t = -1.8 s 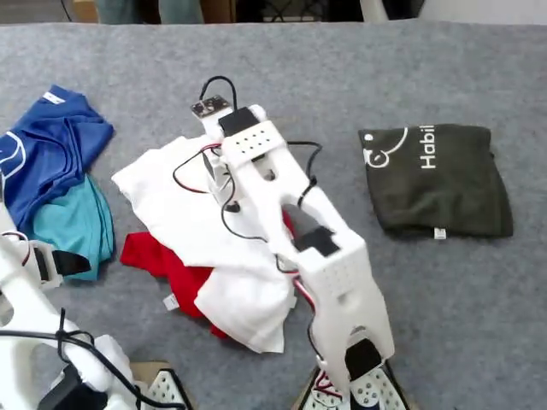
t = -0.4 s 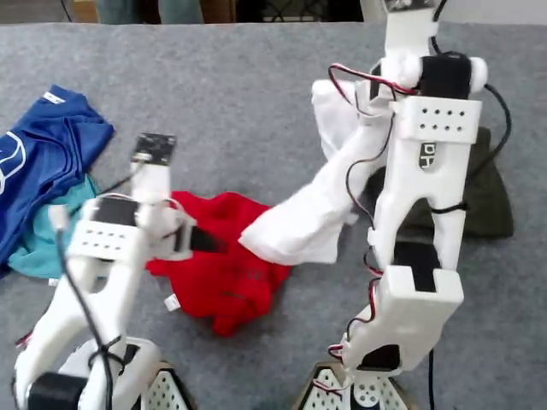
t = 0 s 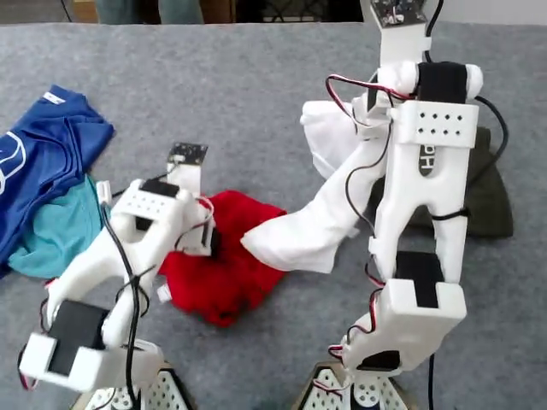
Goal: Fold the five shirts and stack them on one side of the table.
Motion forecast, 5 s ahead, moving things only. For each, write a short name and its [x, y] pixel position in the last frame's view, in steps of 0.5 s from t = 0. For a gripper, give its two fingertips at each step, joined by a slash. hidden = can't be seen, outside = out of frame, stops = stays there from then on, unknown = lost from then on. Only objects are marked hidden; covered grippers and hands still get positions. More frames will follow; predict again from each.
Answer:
white printed T-shirt: [329, 192] [321, 188] [299, 189] [284, 208] [299, 235] [299, 247] [299, 255] [299, 250] [299, 245] [269, 237] [214, 218]
red T-shirt: [222, 257] hidden hidden [4, 248] [4, 250] [4, 250] [4, 251] [3, 254] [3, 257] stops
left gripper: [217, 255]/[219, 243] outside outside outside outside outside [29, 255]/[27, 251] [26, 262]/[25, 258] [24, 269]/[23, 264] [22, 272]/[21, 268] [19, 277]/[17, 273]
right gripper: [374, 139]/[381, 139] [353, 140]/[360, 140] [319, 148]/[325, 147] [303, 178]/[313, 177] [315, 212]/[332, 210] [285, 222]/[302, 218] [261, 231]/[277, 224] [260, 231]/[273, 225] [260, 231]/[269, 227] [198, 211]/[206, 208] [120, 178]/[125, 173]

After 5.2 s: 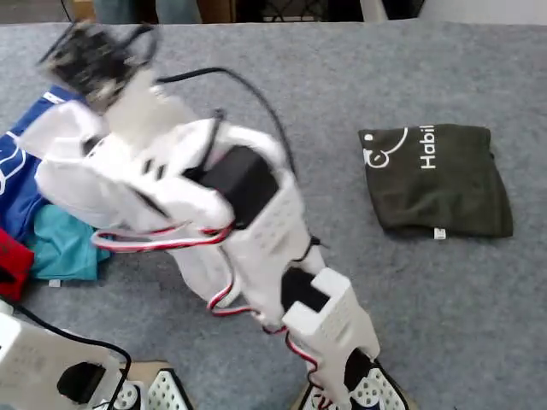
white printed T-shirt: [162, 192] [224, 209] [252, 235] [261, 236] [263, 239] [261, 235] [268, 252] [262, 265] [269, 251] [266, 182] [245, 156]
left gripper: [15, 281]/[14, 277] [15, 282]/[13, 278] [21, 212]/[40, 201] [171, 169]/[213, 162] [194, 184]/[217, 178] [190, 161]/[196, 161] [206, 269]/[212, 265] [224, 328]/[232, 327] [185, 266]/[201, 280] [147, 209]/[154, 208] [151, 186]/[153, 177]
right gripper: [85, 149]/[91, 142] [279, 141]/[285, 139] [326, 276]/[332, 271] [332, 268]/[350, 263] [357, 215]/[383, 214] [356, 195]/[381, 195] [349, 187]/[371, 185] [301, 220]/[323, 214] [291, 192]/[300, 190] [246, 86]/[254, 82] [227, 32]/[235, 28]

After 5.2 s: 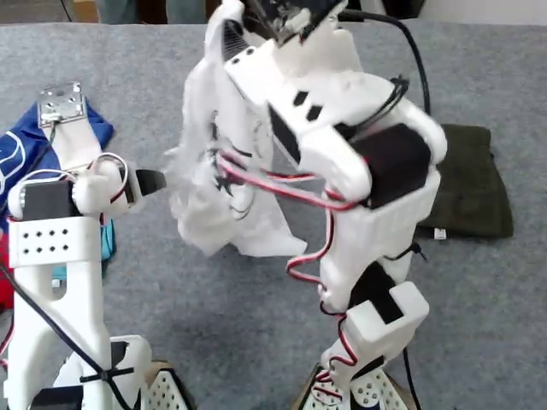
white printed T-shirt: [232, 158] [249, 184] [268, 199] [283, 208] [245, 220] [218, 223] [197, 224] [183, 226] [181, 227] [179, 224] [175, 220]
left gripper: [164, 185]/[164, 176] [174, 224]/[176, 210] [204, 238]/[206, 226] [232, 247]/[235, 235] [175, 214]/[179, 207] [143, 215]/[146, 207] [121, 227]/[123, 217] [99, 244]/[100, 235] [93, 249]/[94, 241] [92, 235]/[93, 228] [91, 218]/[91, 211]
right gripper: [227, 23]/[235, 20] [316, 94]/[323, 91] [368, 166]/[375, 166] [386, 234]/[394, 232] [394, 256]/[411, 249] [354, 261]/[375, 250] [303, 261]/[326, 248] [221, 215]/[245, 203] [179, 198]/[203, 187] [213, 190]/[231, 182] [262, 182]/[273, 177]

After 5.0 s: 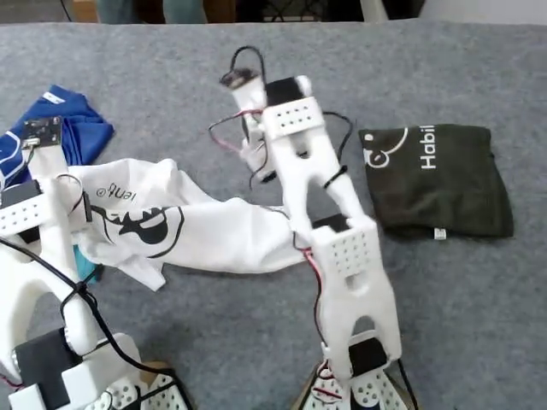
white printed T-shirt: [175, 220] [175, 223] [191, 243] [236, 273] [236, 273] [241, 259] [250, 236] stops
left gripper: [91, 218]/[91, 211] [84, 224]/[84, 217] [90, 229]/[90, 218] [105, 238]/[105, 219] [112, 243]/[112, 223] [115, 244]/[115, 223] [116, 244]/[116, 222] [111, 244]/[111, 223] [117, 215]/[119, 199] [145, 159]/[151, 152] [188, 167]/[200, 159]
right gripper: [262, 182]/[273, 177] [206, 216]/[221, 208] [244, 257]/[253, 253] [313, 281]/[324, 276] [269, 237]/[284, 230] [259, 202]/[267, 199] [275, 159]/[286, 155] [280, 189]/[297, 181] [323, 209]/[343, 203] [404, 214]/[425, 218] [414, 225]/[433, 229]

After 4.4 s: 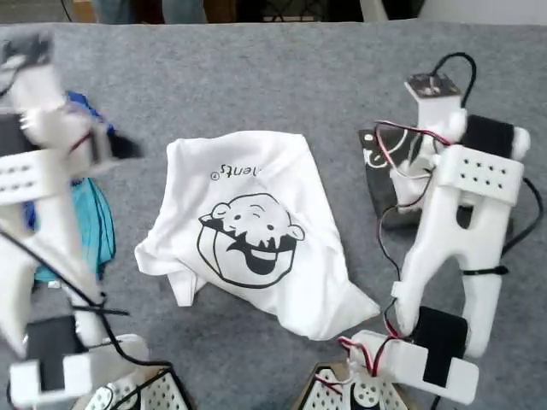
white printed T-shirt: [254, 236] [254, 236] [254, 236] [254, 236] [254, 236] [247, 230] [212, 207] [185, 198] [181, 198] [183, 207] [186, 218]
left gripper: [137, 157]/[141, 150] [179, 165]/[190, 158] [222, 173]/[239, 165] [257, 179]/[277, 172] [260, 177]/[270, 174] [235, 156]/[241, 153] [126, 96]/[132, 93] [51, 146]/[55, 141] [44, 177]/[49, 170] [48, 189]/[53, 181] [51, 196]/[56, 188]
right gripper: [402, 212]/[423, 215] [412, 223]/[432, 227] [422, 234]/[440, 238] [430, 243]/[447, 248] [430, 243]/[447, 248] [427, 240]/[445, 245] [397, 226]/[416, 229] [294, 203]/[316, 197] [267, 194]/[287, 188] [263, 189]/[283, 183] [260, 184]/[281, 178]

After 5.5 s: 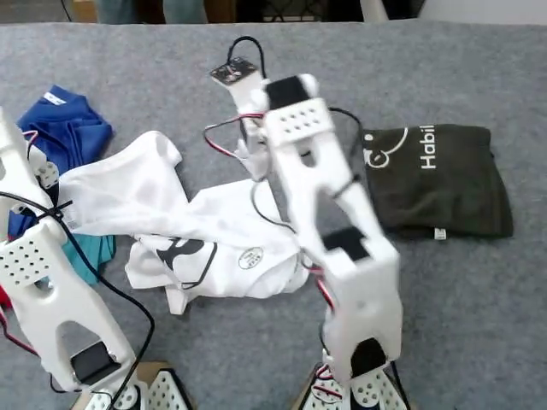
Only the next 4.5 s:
white printed T-shirt: [188, 229] [188, 229] [188, 229] [203, 204] [241, 141] [263, 157] [273, 226] [248, 149] [239, 141] [246, 172]
left gripper: [53, 203]/[58, 195] [53, 203]/[58, 195] [53, 203]/[58, 195] [49, 178]/[53, 169] [38, 115]/[39, 105] [31, 134]/[33, 126] [26, 208]/[31, 202] [70, 96]/[75, 92] [96, 88]/[99, 82] [120, 163]/[126, 157]
right gripper: [256, 179]/[279, 173] [256, 184]/[275, 178] [255, 189]/[271, 184] [283, 149]/[297, 145] [354, 43]/[369, 42] [407, 4]/[424, 4] [447, 10]/[468, 12] [346, 4]/[355, 2] [338, 17]/[347, 14] [352, 83]/[361, 81]

